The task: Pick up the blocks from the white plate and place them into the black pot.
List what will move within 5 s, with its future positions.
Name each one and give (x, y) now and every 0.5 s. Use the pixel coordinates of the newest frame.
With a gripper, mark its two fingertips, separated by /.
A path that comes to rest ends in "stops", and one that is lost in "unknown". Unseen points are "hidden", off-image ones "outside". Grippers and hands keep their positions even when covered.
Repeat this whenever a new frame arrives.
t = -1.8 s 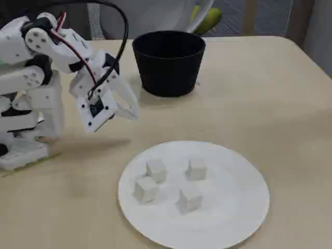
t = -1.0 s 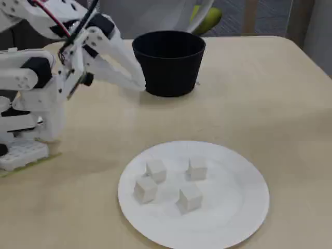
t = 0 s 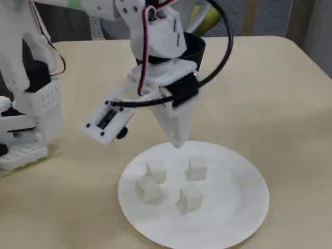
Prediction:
white cube: (190, 198) (190, 198) (190, 198) (190, 197) (205, 192) (230, 188) hidden hidden (188, 56) hidden hidden
gripper: (177, 147)/(177, 147) (194, 176)/(200, 183) (188, 177)/(207, 197) (181, 191)/(197, 213) (184, 196)/(190, 204) (273, 133)/(286, 129) (215, 9)/outside (187, 36)/(191, 28) (177, 43)/(190, 17) (200, 59)/(200, 59) (157, 125)/(157, 125)

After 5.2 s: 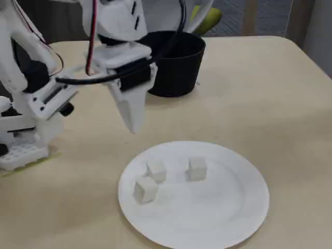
white cube: (146, 189) (146, 189) (146, 189) (159, 180) (181, 163) (199, 150) hidden hidden hidden hidden hidden
gripper: (136, 133)/(136, 133) (116, 158)/(117, 158) (122, 162)/(145, 187) (129, 172)/(153, 197) (133, 186)/(141, 195) (218, 130)/(230, 127) (207, 12)/(212, 3) (191, 34)/(195, 26) (179, 41)/(184, 30) (175, 52)/(175, 51) (179, 98)/(179, 98)

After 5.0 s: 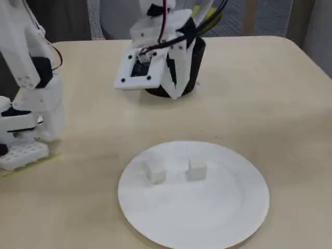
white cube: (156, 171) (156, 171) (156, 171) (162, 168) (162, 168) (162, 168) (196, 135) (254, 64) hidden hidden hidden
gripper: (179, 98)/(179, 98) (137, 128)/(137, 128) (129, 138)/(136, 154) (132, 151)/(148, 175) (146, 155)/(166, 181) (151, 160)/(159, 170) (172, 166)/(181, 175) (248, 40)/(259, 31) (183, 30)/(188, 21) (172, 39)/(175, 30) (170, 53)/(175, 44)

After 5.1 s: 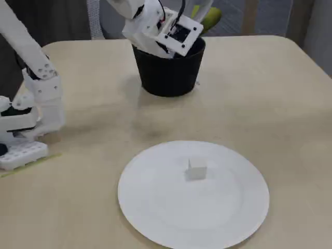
white cube: (197, 168) (197, 168) (197, 168) (197, 168) (197, 168) (197, 168) hidden hidden hidden (188, 9) (170, 32)
gripper: (172, 58)/(173, 57) (201, 75)/(201, 75) (175, 131)/(175, 131) (185, 143)/(185, 143) (171, 152)/(206, 150) (166, 159)/(206, 159) (165, 163)/(201, 163) (174, 166)/(185, 167) (232, 85)/(246, 79) (194, 13)/(201, 6) (162, 38)/(168, 32)

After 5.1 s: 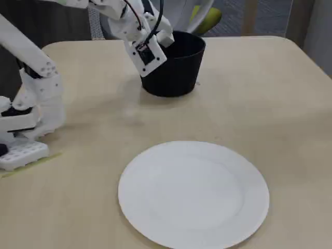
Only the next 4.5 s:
gripper: (162, 40)/(169, 35) (163, 39)/(186, 19) (182, 58)/(182, 58) (179, 51)/(179, 51) (150, 85)/(150, 85) (143, 104)/(143, 104) (136, 119)/(136, 119) stops

